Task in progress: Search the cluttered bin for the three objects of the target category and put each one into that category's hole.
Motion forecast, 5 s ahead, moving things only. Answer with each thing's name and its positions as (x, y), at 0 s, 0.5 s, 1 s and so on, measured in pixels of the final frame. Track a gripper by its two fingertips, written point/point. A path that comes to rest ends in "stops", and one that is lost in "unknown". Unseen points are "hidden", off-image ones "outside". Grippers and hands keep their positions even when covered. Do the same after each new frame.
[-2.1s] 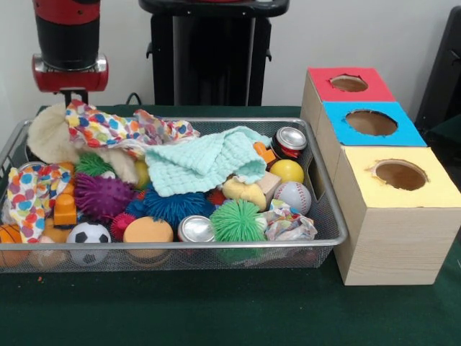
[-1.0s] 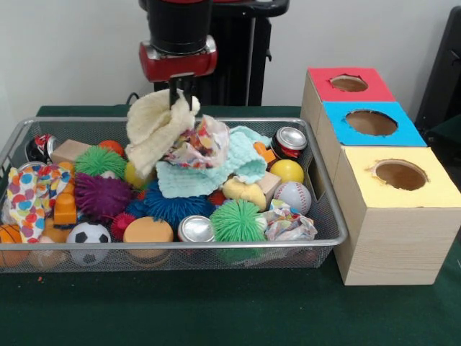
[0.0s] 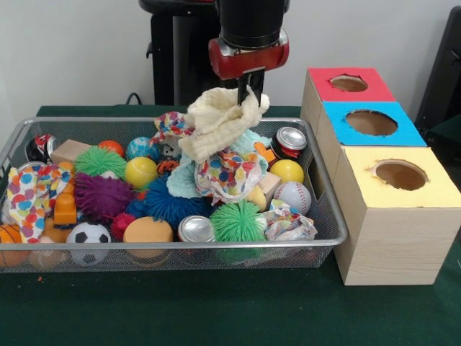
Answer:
cream cloth: (222, 122) (209, 129) (195, 137) stops
polka-dot crumpled paper: (216, 162) (211, 162) (205, 162) stops
gripper: (247, 111)/(247, 111) (234, 113)/(234, 113) (228, 112)/(202, 118) (216, 111)/(189, 116) (183, 110)/(153, 114) (116, 122)/(81, 123) (63, 148)/(26, 147) (39, 166)/(1, 165) (38, 170)/(1, 169) (42, 176)/(4, 175) (45, 195)/(8, 195)

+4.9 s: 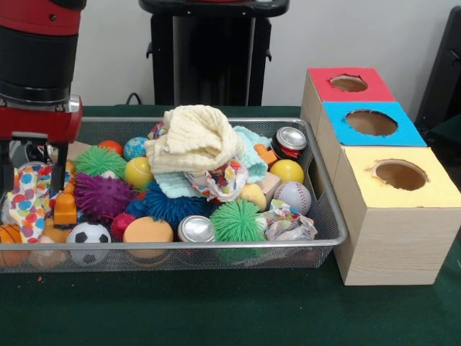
polka-dot crumpled paper: (33, 198) (33, 198) (33, 198) (33, 198) (33, 200) (34, 201) (34, 201) (34, 195) (32, 192) (35, 187) (57, 165)
gripper: (45, 192)/(7, 191) (54, 210)/(18, 210) (55, 218)/(20, 219) (40, 219)/(6, 220) (23, 218)/outside (27, 221)/outside (35, 221)/(3, 223) (36, 208)/(6, 209) (31, 195)/(19, 195) (36, 187)/(36, 187) (59, 158)/(59, 158)

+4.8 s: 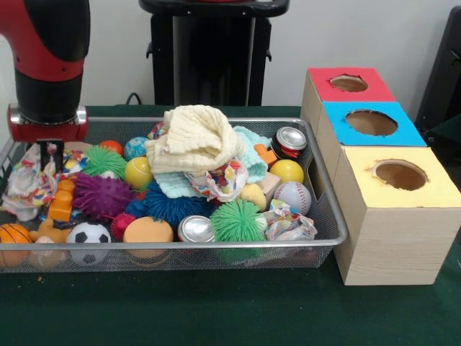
polka-dot crumpled paper: (39, 179) (84, 144) (127, 125) (147, 119) (137, 129) (127, 143) (124, 155) (125, 155) (124, 151) stops
gripper: (42, 180)/(42, 180) (80, 137)/(80, 137) (136, 109)/(136, 109) (149, 103)/(149, 103) (130, 111)/(130, 111) (107, 133)/(107, 133) (112, 158)/(87, 159) (116, 158)/(90, 158) (110, 146)/(84, 146) (108, 128)/(81, 129) (98, 122)/(69, 123)

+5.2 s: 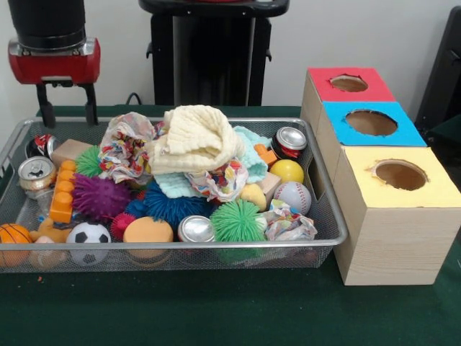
gripper: (83, 127)/(52, 129) (53, 134)/(18, 135) (28, 141)/outside (19, 150)/outside (30, 160)/outside (46, 174)/(10, 177) (52, 182)/(17, 185) (52, 185)/(17, 188) (50, 192)/(14, 195) (53, 198)/(18, 201) (66, 208)/(32, 211)

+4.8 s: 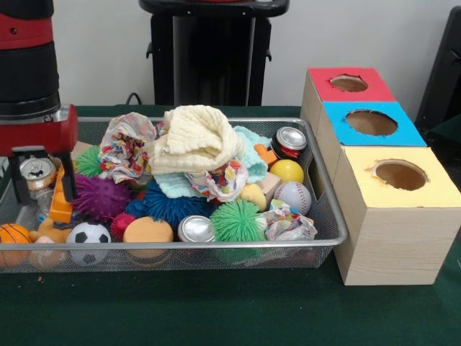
gripper: (56, 200)/(21, 203) (67, 209)/(33, 213) (61, 211)/(29, 215) (60, 212)/(28, 217) (63, 214)/(32, 219) (65, 214)/(34, 219) (60, 228)/(29, 233) (55, 225)/(24, 232) (49, 226)/(18, 233) (48, 227)/(17, 234) (52, 229)/(22, 236)

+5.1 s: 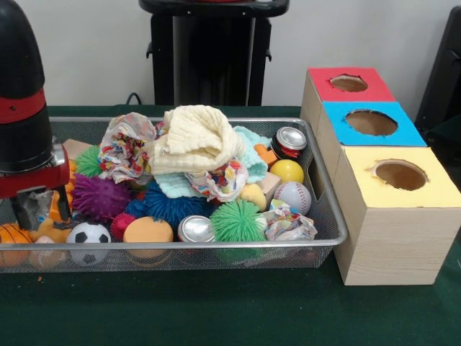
long orange toy brick: (63, 192) (63, 189) (62, 187) (62, 187) (62, 185) (60, 182) (57, 179) (55, 178) (64, 185) stops
gripper: (58, 223)/(28, 231) (56, 211)/(28, 218) (54, 209)/(25, 217) (54, 210)/(26, 217) (58, 209)/(30, 216) (58, 203)/(30, 211) (50, 197)/(22, 204) (41, 192)/(12, 198) (36, 187)/(7, 193) (43, 184)/(14, 190) (53, 177)/(25, 183)

